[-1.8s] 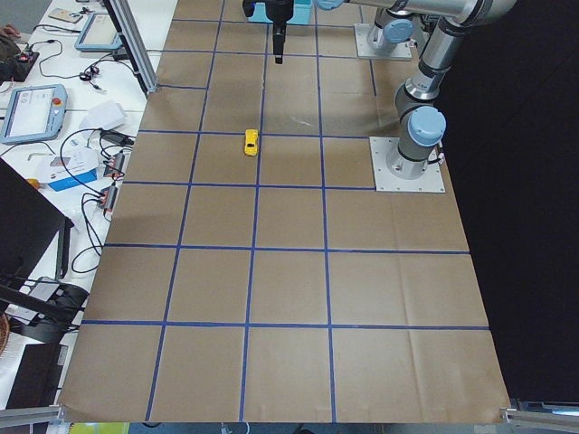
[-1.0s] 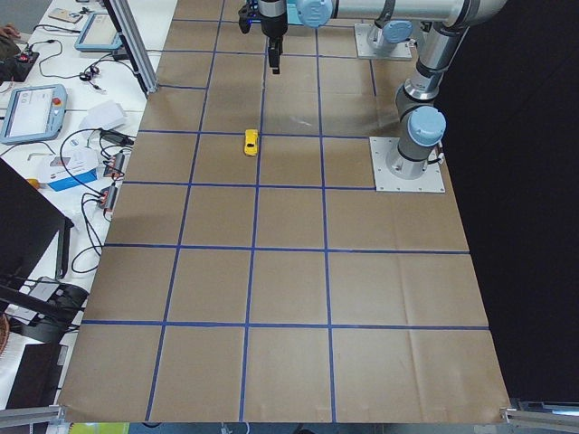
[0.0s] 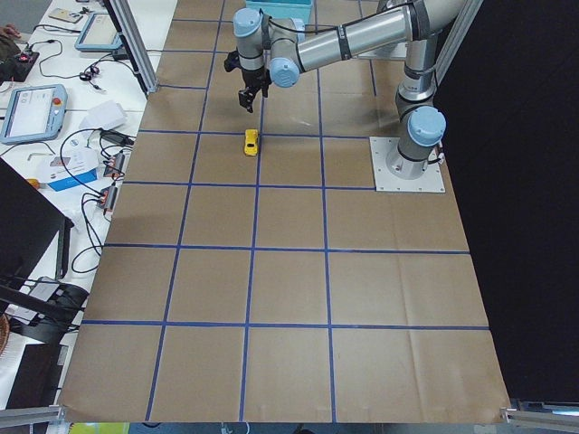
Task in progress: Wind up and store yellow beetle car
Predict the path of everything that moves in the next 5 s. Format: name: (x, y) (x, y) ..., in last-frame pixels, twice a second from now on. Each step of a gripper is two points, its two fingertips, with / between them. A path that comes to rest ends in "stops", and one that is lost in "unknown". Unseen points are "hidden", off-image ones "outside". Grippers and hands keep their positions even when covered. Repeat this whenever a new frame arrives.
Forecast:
robot's left gripper: (252, 111)/(265, 97) (249, 125)/(269, 117) (239, 131)/(260, 130) (237, 134)/(257, 134) (240, 135)/(256, 134) (242, 137)/(258, 136) (244, 137)/(256, 136) (244, 136)/(253, 136) (246, 130)/(256, 130) (246, 132)/(255, 131) (247, 135)/(256, 135)

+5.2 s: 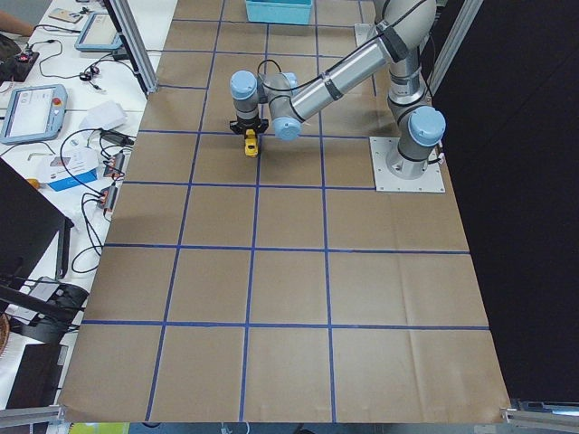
yellow beetle toy car: (251, 143) (251, 148) (251, 154) (251, 159) (251, 164) (252, 167) (253, 167) (254, 168) (255, 150) (257, 109) (260, 67)
robot's left gripper: (247, 137)/(257, 136) (247, 142)/(256, 142) (247, 147)/(256, 147) (246, 151)/(256, 151) (247, 156)/(257, 156) (248, 162)/(258, 162) (249, 167)/(259, 167) (249, 171)/(261, 170) (244, 169)/(263, 168) (244, 160)/(264, 155) (242, 122)/(260, 112)

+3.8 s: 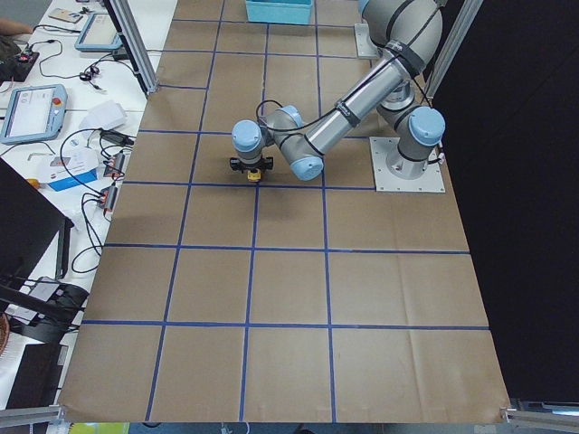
yellow beetle toy car: (254, 168) (256, 127) (259, 85) (261, 52) hidden hidden hidden hidden hidden hidden (260, 29)
robot's left gripper: (246, 170)/(263, 170) (244, 166)/(264, 163) (243, 143)/(262, 135) (244, 92)/(261, 81) (257, 63)/(266, 48) (262, 67)/(266, 52) (262, 71)/(265, 56) (264, 70)/(268, 55) (266, 71)/(270, 53) (266, 69)/(270, 51) (267, 66)/(269, 47)
robot's right gripper: outside outside outside outside outside outside outside outside outside (264, 6)/outside (265, 8)/(249, 2)

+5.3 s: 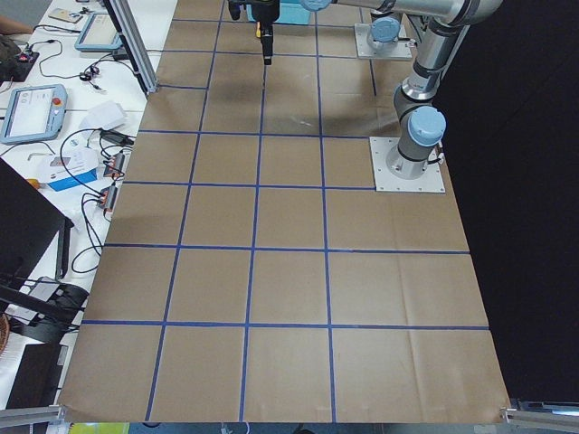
robot's right gripper: (264, 11)/(247, 9) (269, 23)/(252, 22) (269, 28)/(255, 28) (263, 26)/(254, 25) (252, 1)/outside outside outside (282, 5)/outside (282, 6)/outside outside outside

